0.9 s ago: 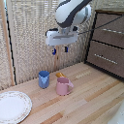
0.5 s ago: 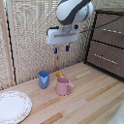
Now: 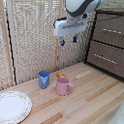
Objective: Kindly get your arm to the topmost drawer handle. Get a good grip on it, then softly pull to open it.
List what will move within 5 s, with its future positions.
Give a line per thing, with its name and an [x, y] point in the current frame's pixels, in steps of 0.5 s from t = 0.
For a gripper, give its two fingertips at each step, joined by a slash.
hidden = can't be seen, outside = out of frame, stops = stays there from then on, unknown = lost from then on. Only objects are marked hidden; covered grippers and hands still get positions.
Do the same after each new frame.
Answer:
gripper: [74, 42]/[64, 45] [80, 38]/[71, 43] [86, 36]/[77, 43] [90, 35]/[81, 44] [94, 36]/[87, 45] [101, 35]/[94, 46] [108, 33]/[102, 44] [118, 30]/[112, 40] outside/[118, 34] [120, 27]/[116, 38] [118, 31]/[117, 36]

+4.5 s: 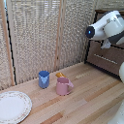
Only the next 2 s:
brown fabric drawer with pale handle: [111, 30] [110, 31] [110, 31] [108, 33] [106, 34]
gripper: [120, 27]/[116, 38] [118, 31]/[117, 36] [116, 32]/[115, 33] [112, 33]/[111, 35] [104, 36]/[103, 38]

